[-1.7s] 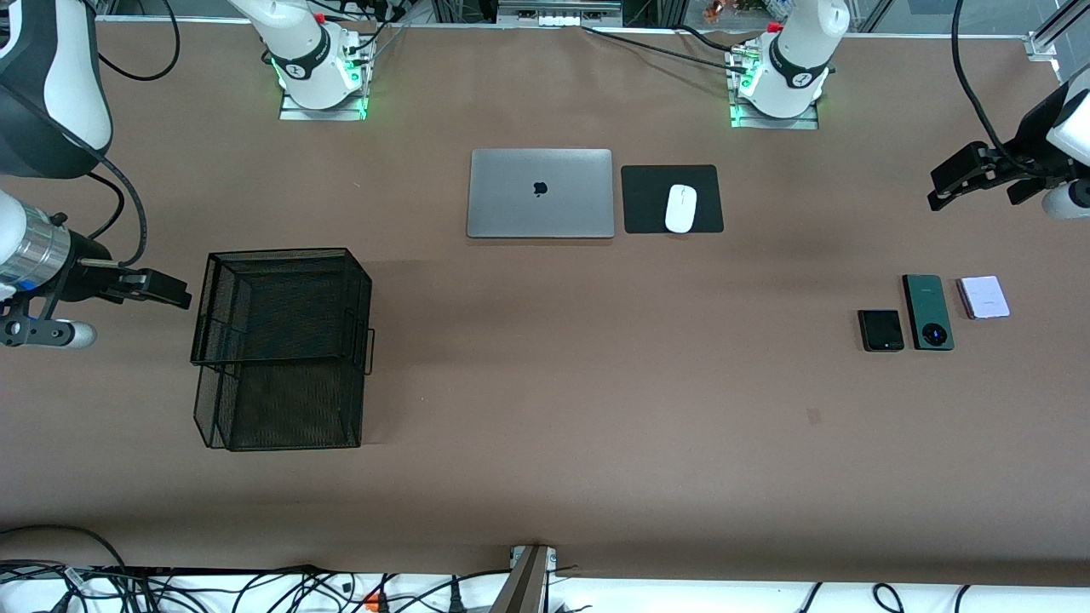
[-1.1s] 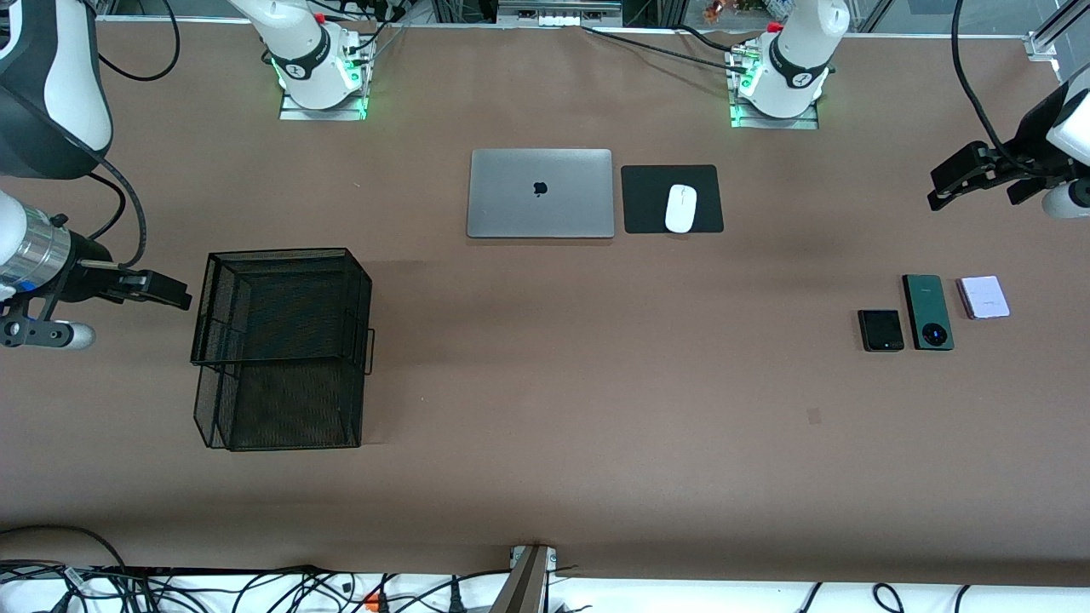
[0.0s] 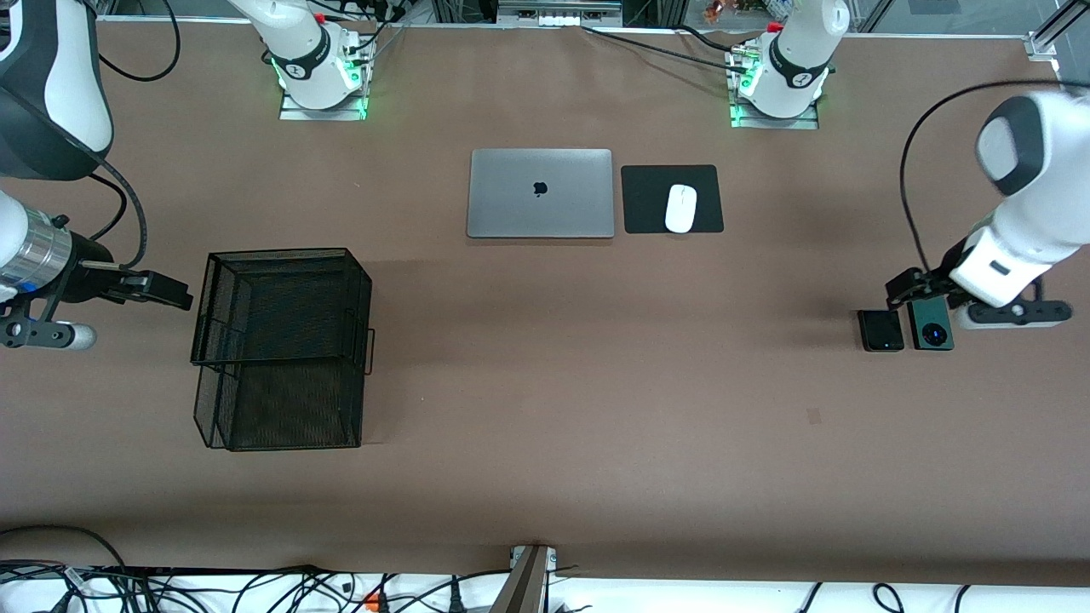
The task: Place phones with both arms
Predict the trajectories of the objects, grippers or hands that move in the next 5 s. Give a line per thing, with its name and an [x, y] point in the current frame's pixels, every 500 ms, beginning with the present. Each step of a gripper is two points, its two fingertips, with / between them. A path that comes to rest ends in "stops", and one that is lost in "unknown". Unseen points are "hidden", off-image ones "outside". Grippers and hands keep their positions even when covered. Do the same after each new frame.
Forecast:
small black flip phone: [881, 330] [881, 330] [881, 330] [881, 330] [881, 330] [881, 330] [881, 330] [838, 340] [767, 356] [663, 353] [566, 328]
robot's left gripper: [891, 305]/[947, 303] [888, 317]/[939, 320] [869, 324]/[915, 325] [867, 323]/[911, 324] [864, 326]/[908, 325] [859, 327]/[902, 326] [860, 331]/[897, 330] [856, 338]/[892, 337] [805, 367]/[842, 363] [646, 349]/[683, 343] [542, 319]/[580, 313]

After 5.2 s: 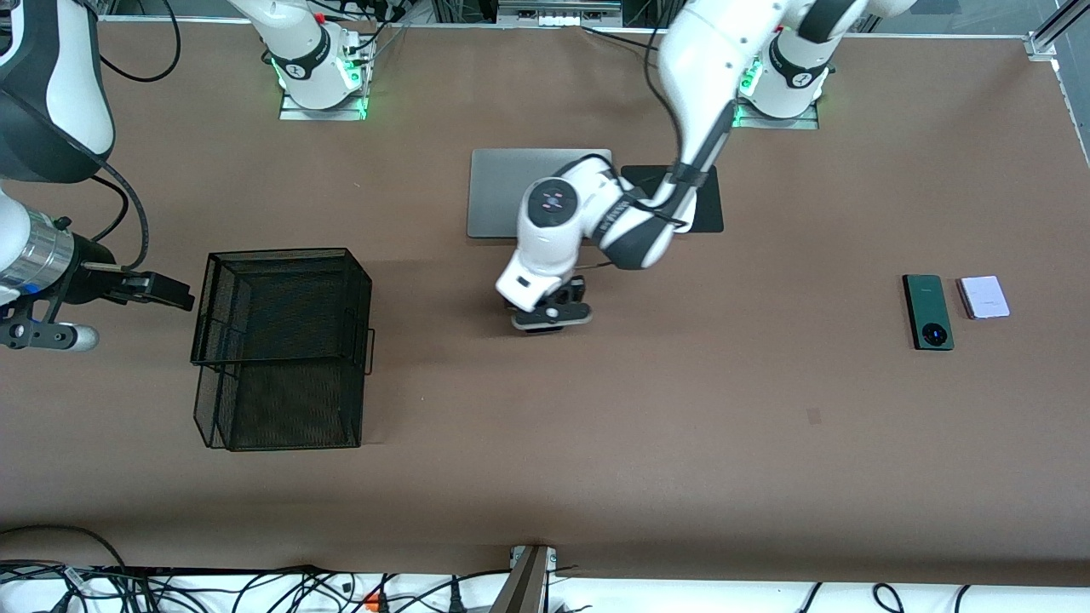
small black flip phone: [535, 317] [516, 317] stops
robot's left gripper: [520, 309]/[557, 306] [498, 312]/[533, 311] [490, 320]/[534, 316] [568, 338]/[618, 331] [714, 319]/[769, 318] [850, 312]/[908, 316] [952, 313]/[1012, 320] [953, 310]/[1007, 315] [928, 307]/[978, 311] [914, 311]/[960, 311] [905, 307]/[949, 306]
robot's right gripper: [131, 299]/[189, 306] [131, 299]/[189, 306] [131, 299]/[189, 306] [132, 299]/[191, 305] [273, 294]/[331, 296] [445, 313]/[495, 315] [487, 313]/[533, 309] [498, 317]/[540, 309] stops

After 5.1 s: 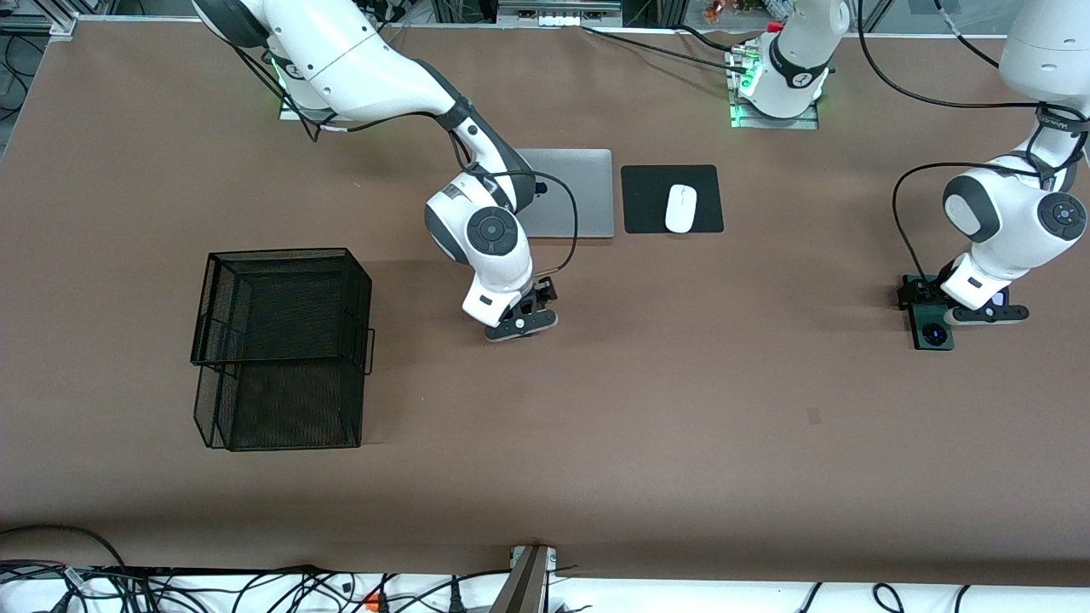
small black flip phone: [513, 317] [513, 317] [502, 327] [490, 338] [471, 346] [392, 331] [313, 316] [245, 304] stops
dark green smartphone: [928, 312] [928, 312] [923, 317] [918, 323] [903, 330] [826, 337] [748, 344] [671, 349] [601, 334] [531, 320] [519, 315]
robot's left gripper: [903, 306]/[947, 305] [901, 306]/[944, 305] [906, 307]/[950, 306] [906, 312]/[945, 312] [895, 322]/[930, 325] [887, 334]/[923, 337] [775, 355]/[813, 356] [639, 340]/[678, 336] [539, 313]/[575, 309] [505, 312]/[540, 309] [497, 315]/[539, 311]
robot's right gripper: [498, 317]/[540, 306] [491, 318]/[533, 307] [492, 315]/[534, 304] [496, 318]/[531, 309] [444, 349]/[485, 346] [252, 326]/[303, 330] [218, 304]/[262, 304] [223, 301]/[265, 301] [213, 311]/[263, 312] [200, 323]/[254, 324] [202, 318]/[254, 319]

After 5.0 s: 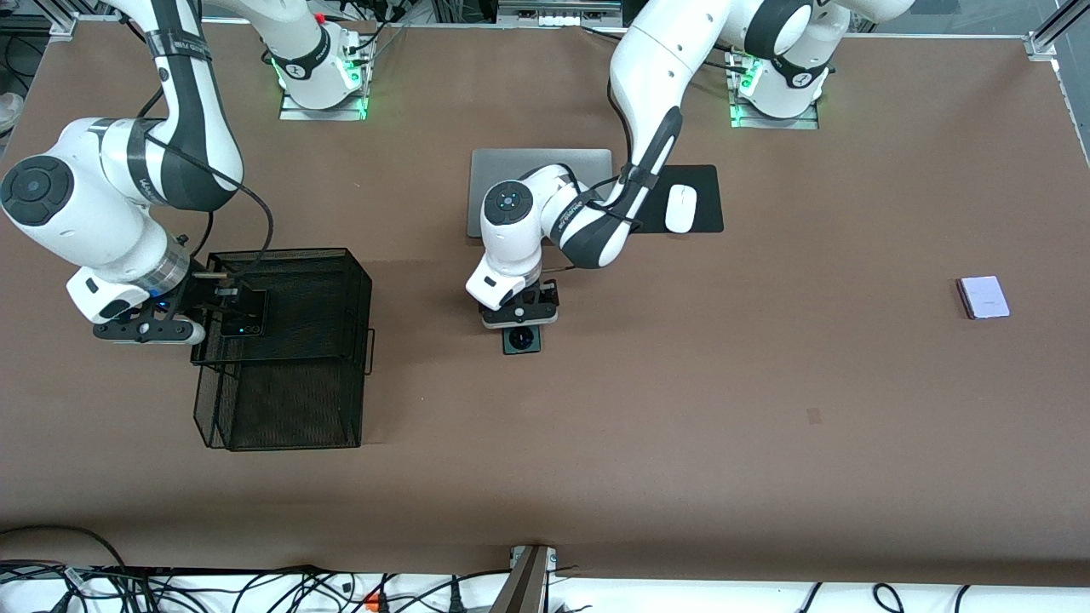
dark green smartphone: [519, 315] [519, 315] [519, 315] [519, 315] [519, 315] [519, 315] [519, 315] [519, 315] [494, 318] [431, 324] [367, 331]
lavender flip phone: [983, 296] [983, 296] [983, 296] hidden [983, 296] [983, 296] [983, 297] [984, 298] [984, 303] [984, 314] [983, 325]
robot's left gripper: [497, 315]/[539, 311] [575, 332]/[624, 323] [747, 332]/[801, 328] [888, 337]/[943, 336] [976, 316]/[1032, 317] [985, 307]/[1037, 305] [971, 303]/[1016, 302] [967, 303]/[1010, 302] [967, 299]/[1009, 297] [967, 303]/[1005, 301] [964, 314]/[1001, 314]
robot's right gripper: [202, 318]/[254, 319] [211, 314]/[265, 313] [354, 320]/[409, 317] [472, 342]/[519, 336] [491, 337]/[535, 330] [498, 329]/[541, 322] [500, 323]/[542, 315] [500, 323]/[543, 314] [505, 324]/[540, 316] [476, 346]/[514, 339] [369, 359]/[415, 357]

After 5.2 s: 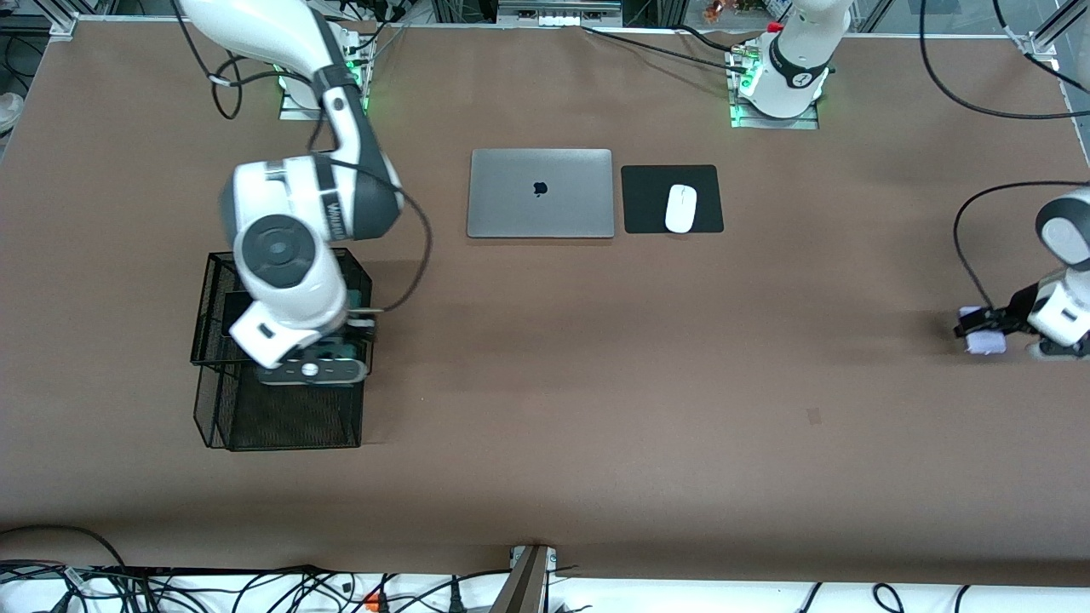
dark green smartphone: [339, 334] [296, 301] [296, 294] [298, 299] [299, 307] stops
lavender flip phone: [983, 330] [843, 362] [686, 349] [577, 325] [524, 315] stops
robot's left gripper: [959, 333]/[996, 331] [827, 373]/[865, 369] [663, 348]/[703, 344] [543, 309]/[582, 304] [502, 318]/[539, 314] [500, 321]/[540, 317] [527, 350]/[574, 341] [688, 367]/[744, 357] [861, 324]/[929, 321] [965, 252]/[1038, 258] [964, 212]/[1039, 220]
robot's right gripper: [311, 344]/[359, 344] [262, 307]/[308, 308] [276, 295]/[318, 294] [279, 305]/[321, 305] [279, 313]/[321, 313] [269, 323]/[321, 323] [280, 323]/[332, 324] [381, 321]/[431, 327] [484, 316]/[530, 315] [487, 323]/[532, 317] [495, 321]/[538, 315]

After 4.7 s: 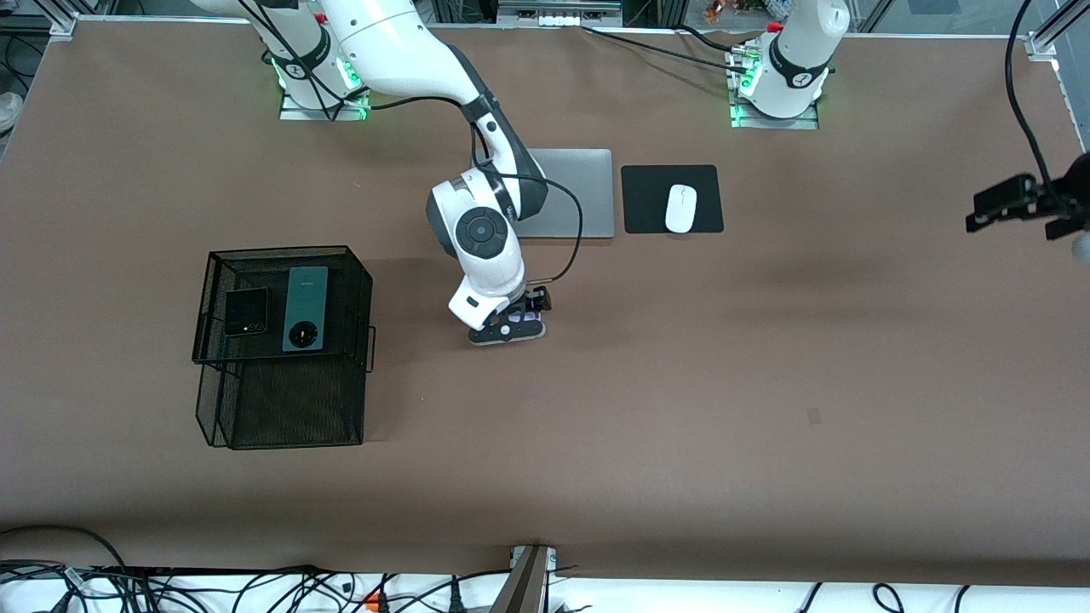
lavender flip phone: [521, 317] [521, 317] [521, 317] [521, 317] [521, 317] [507, 339] hidden [272, 395] [276, 405] [285, 402] [290, 402]
robot's left gripper: [970, 224]/[1044, 231] [955, 216]/[1029, 225] [923, 230]/[995, 238] stops
robot's right gripper: [490, 320]/[535, 315] [495, 322]/[539, 316] [499, 323]/[543, 316] [499, 322]/[542, 316] [503, 326]/[541, 320] [493, 343]/[532, 339] [365, 377]/[411, 377] [249, 400]/[297, 397] [256, 408]/[299, 408] [267, 405]/[307, 405] [264, 404]/[311, 404]

